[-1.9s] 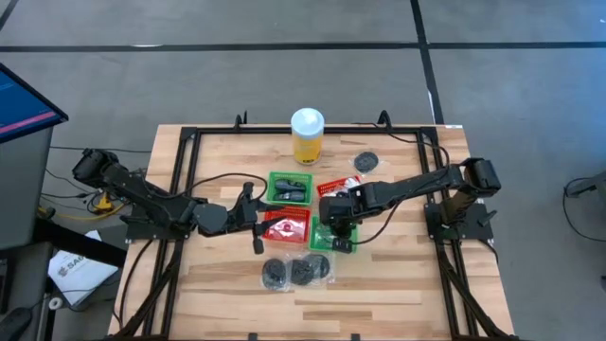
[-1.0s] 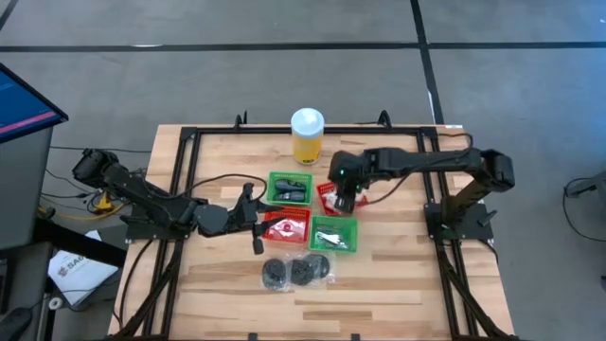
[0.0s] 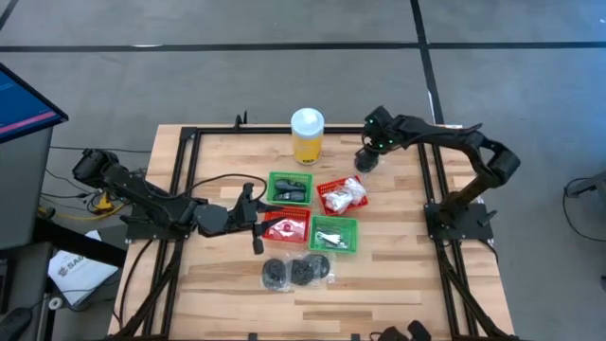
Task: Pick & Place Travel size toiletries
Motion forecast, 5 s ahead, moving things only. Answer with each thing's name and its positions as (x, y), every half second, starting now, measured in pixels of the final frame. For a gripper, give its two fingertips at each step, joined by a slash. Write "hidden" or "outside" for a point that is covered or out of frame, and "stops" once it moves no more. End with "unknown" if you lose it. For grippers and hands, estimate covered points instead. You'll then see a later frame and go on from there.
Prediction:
black round item in clear wrapper: (365, 162) (365, 162) (365, 162) (365, 162) (366, 162) (365, 163) (360, 165) (354, 166) (341, 174) (328, 182) (316, 187)
robot's left gripper: (285, 208)/(286, 216) (285, 207)/(287, 214) (285, 207)/(287, 214) (285, 207)/(287, 214) (285, 207)/(287, 214) (285, 207)/(287, 214) (285, 207)/(287, 214) (286, 207)/(288, 214) (300, 200)/(302, 207) (305, 191)/(310, 203) (304, 185)/(310, 198)
robot's right gripper: (366, 153)/(371, 150) (368, 147)/(372, 144) (367, 149)/(374, 146) (363, 154)/(371, 150) (367, 155)/(367, 154) (368, 152)/(368, 152) (364, 145)/(364, 145) (356, 151)/(356, 151) (342, 160)/(342, 160) (331, 167)/(331, 167) (320, 172)/(320, 172)

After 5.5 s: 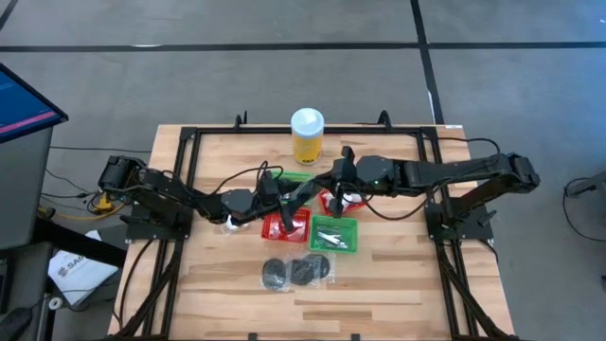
black round item in clear wrapper: (304, 192) (302, 194) (300, 200) (284, 218) (285, 224) stops
robot's left gripper: (304, 184)/(310, 195) (307, 192)/(308, 193) (302, 201)/(302, 202) (284, 217)/(284, 218) (285, 224)/(285, 225) (286, 225)/(286, 227) (285, 222)/(287, 231) (285, 212)/(288, 225) (263, 211)/(267, 221) (244, 207)/(249, 216) (235, 201)/(241, 209)
robot's right gripper: (312, 179)/(312, 179) (311, 183)/(311, 183) (319, 188)/(320, 182) (325, 192)/(327, 184) stops

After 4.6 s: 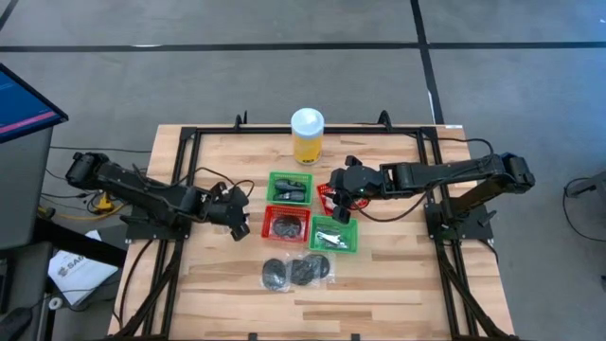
white toiletry packet: (233, 221) (233, 221) (234, 221) (238, 217) (248, 209) (258, 201) (270, 193) (284, 184) (290, 181) stops
robot's left gripper: (244, 205)/(249, 214) (236, 202)/(242, 209) (235, 202)/(241, 208) (240, 207)/(241, 207) (247, 204)/(247, 204) (255, 192)/(256, 192) (275, 175)/(275, 176) (281, 167)/(281, 167) (288, 164)/(288, 165) stops
robot's right gripper: (324, 194)/(326, 186) (324, 194)/(326, 186) (324, 194)/(326, 186) (324, 194)/(326, 186) (324, 194)/(326, 186) (323, 194)/(325, 186) (315, 191)/(318, 184) (299, 192)/(302, 185) (293, 191)/(296, 184) (292, 193)/(295, 186) (291, 184)/(294, 177)

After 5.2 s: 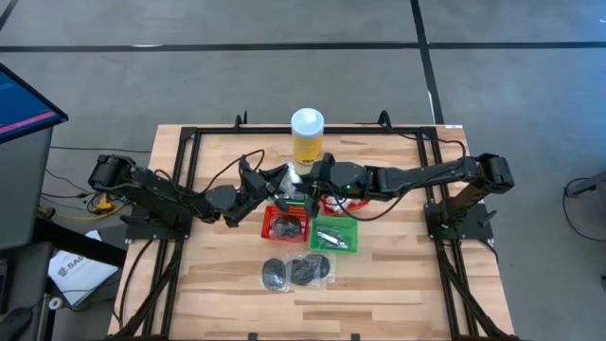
white toiletry packet: (290, 180) (291, 180) (307, 183) (323, 186) (327, 191) (329, 194) (330, 195) (330, 195) (328, 193) stops
robot's left gripper: (288, 166)/(288, 166) (288, 166)/(289, 167) (281, 161)/(286, 165) (283, 169)/(288, 173) (283, 171)/(288, 176) (283, 171)/(288, 176) (283, 171)/(288, 176) (283, 171)/(288, 176) (289, 183)/(293, 188) (295, 248)/(294, 254) (288, 264)/(287, 269)
robot's right gripper: (293, 183)/(295, 179) (297, 183)/(297, 183) (307, 182)/(307, 182) (327, 187)/(327, 187) (333, 191)/(333, 191) (332, 199)/(332, 199) (333, 201)/(333, 201) (335, 201)/(338, 194) (337, 204)/(340, 195) (336, 219)/(337, 209) (336, 221)/(338, 212)

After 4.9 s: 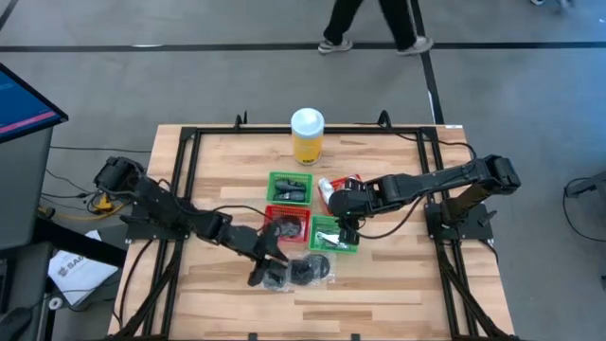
black round item in clear wrapper: (275, 274) (275, 274) (275, 274) (275, 274) (275, 274) (275, 274) (275, 274) (276, 273) (277, 273) (282, 273) (284, 255)
robot's left gripper: (288, 262)/(287, 268) (286, 265)/(286, 271) (285, 261)/(284, 271) (285, 265)/(284, 273) (272, 287)/(271, 295) (280, 289)/(279, 300) (289, 288)/(288, 300) (287, 285)/(286, 296) (286, 286)/(286, 289) (282, 283)/(282, 283) (288, 269)/(288, 269)

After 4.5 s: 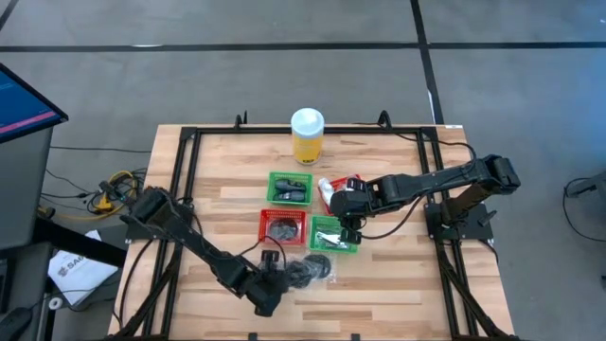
black round item in clear wrapper: (282, 273) (284, 255) (286, 236) (287, 227) stops
robot's left gripper: (282, 283)/(282, 283) (288, 269)/(288, 269) (293, 240)/(293, 240) (291, 228)/(291, 228) (292, 225)/(292, 230) (293, 223)/(294, 232) (294, 222)/(295, 231) (294, 219)/(295, 228) (290, 249)/(289, 258) (289, 266)/(288, 275) (289, 272)/(288, 281)

